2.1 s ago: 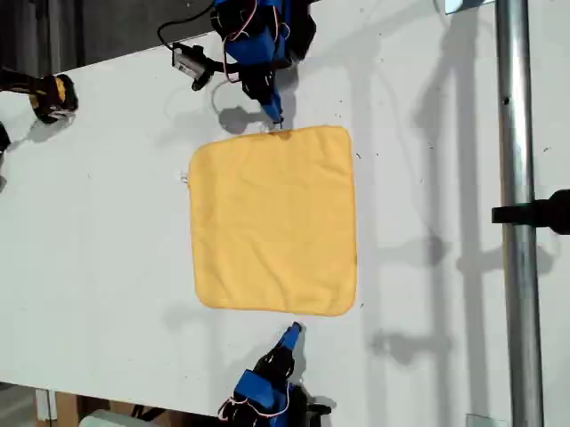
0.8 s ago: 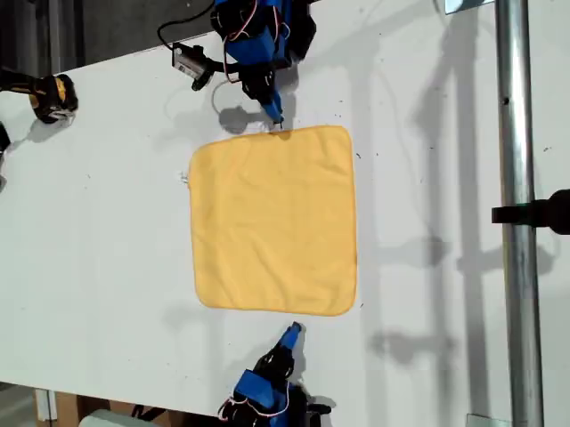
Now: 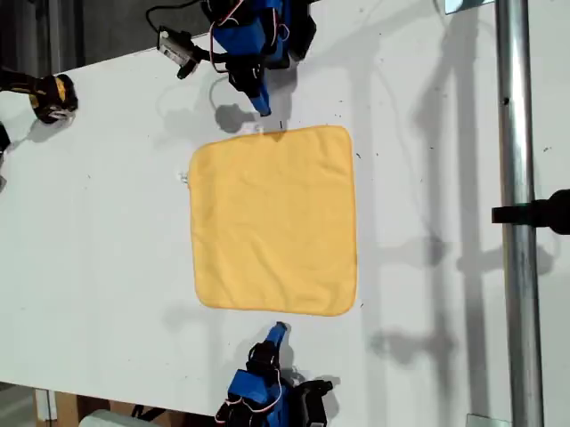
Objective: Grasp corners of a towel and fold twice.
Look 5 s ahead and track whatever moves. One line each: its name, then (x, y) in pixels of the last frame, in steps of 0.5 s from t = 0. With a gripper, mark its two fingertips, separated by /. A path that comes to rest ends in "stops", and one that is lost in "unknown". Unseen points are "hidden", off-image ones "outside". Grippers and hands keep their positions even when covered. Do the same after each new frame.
robot's left gripper: (283, 322)/(283, 322) (282, 323)/(282, 323) (282, 322)/(282, 322) (282, 322)/(282, 322) (282, 322)/(282, 322) (282, 322)/(282, 322) (282, 322)/(282, 322) (282, 323)/(282, 323) (282, 323)/(282, 323) (274, 325)/(274, 325) (299, 307)/(299, 307)
robot's right gripper: (264, 110)/(264, 110) (287, 121)/(287, 121) (302, 117)/(302, 117) (300, 116)/(311, 125) (304, 117)/(324, 133) (312, 120)/(330, 137) (318, 127)/(335, 143) (323, 130)/(338, 146) (324, 134)/(324, 135) stops

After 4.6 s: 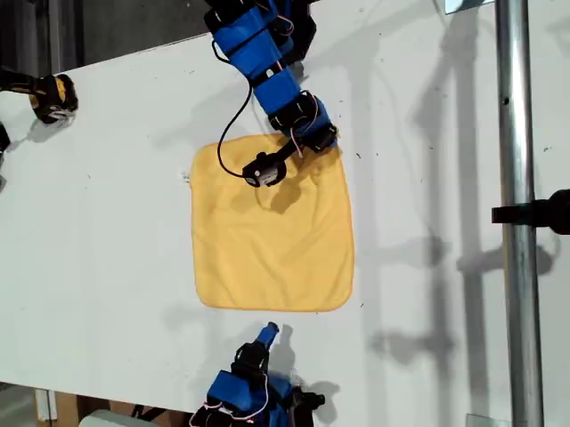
yellow towel: (272, 223) (272, 223) (272, 223) (272, 223) (272, 223) (271, 223) (267, 222) (272, 224) (285, 226) (277, 225) (260, 225)
robot's left gripper: (276, 321)/(276, 321) (306, 306)/(306, 306) (322, 307)/(309, 312) (323, 307)/(303, 315) (326, 301)/(308, 313) (336, 297)/(320, 310) (342, 298)/(340, 300) (340, 298)/(340, 298) (348, 309)/(348, 309) (320, 308)/(319, 308) (260, 307)/(260, 307)
robot's right gripper: (325, 137)/(325, 137) (325, 138)/(325, 138) (324, 139)/(324, 139) (324, 140)/(324, 140) (324, 140)/(324, 140) (324, 140)/(324, 140) (324, 140)/(324, 140) (325, 141)/(325, 141) (344, 138)/(344, 138) (316, 143)/(316, 143) (260, 150)/(260, 150)

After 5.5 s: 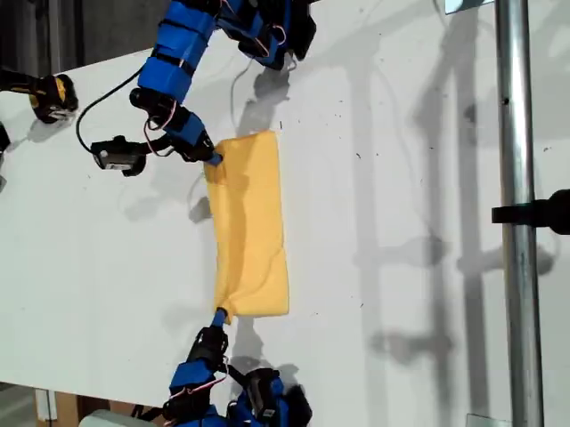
yellow towel: (249, 226) (226, 225) (231, 224) (238, 223) (240, 223) (243, 224) (250, 226) (250, 226) (250, 226) (250, 228) (250, 232)
robot's left gripper: (224, 306)/(223, 306) (200, 307)/(199, 308) (209, 307)/(209, 308) (244, 303)/(244, 304) (255, 298)/(255, 298) (260, 299)/(260, 303) (257, 320)/(256, 329) (267, 319)/(265, 324) (292, 315)/(289, 318) stops
robot's right gripper: (212, 156)/(212, 156) (173, 156)/(173, 157) (183, 148)/(184, 148) (225, 149)/(225, 149) (244, 140)/(244, 140) (248, 132)/(252, 141) (232, 107)/(236, 127) (235, 94)/(233, 115) (226, 115)/(224, 138) (226, 127)/(229, 152) (233, 155)/(238, 171)

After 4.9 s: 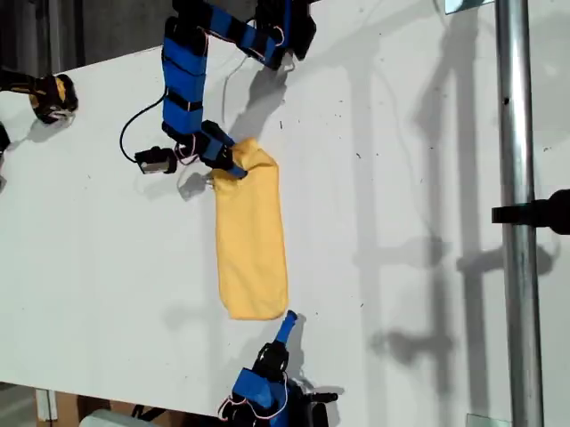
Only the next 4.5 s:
yellow towel: (250, 232) (252, 214) (258, 181) (261, 183) (259, 203) (256, 208) (252, 212) stops
robot's left gripper: (293, 317)/(290, 320) (293, 317)/(290, 321) (293, 317)/(290, 321) (293, 317)/(290, 321) (293, 317)/(290, 321) (293, 317)/(291, 321) (294, 317)/(291, 321) (295, 320)/(293, 324) (295, 327)/(293, 332) (297, 328)/(292, 331)
robot's right gripper: (233, 150)/(238, 169) (232, 146)/(233, 146) (248, 89)/(248, 90) (244, 131)/(244, 131) (234, 193)/(234, 193) (235, 217)/(235, 217) (214, 233)/(216, 257) (208, 179)/(208, 179) (268, 116)/(268, 116) (269, 105)/(268, 107)

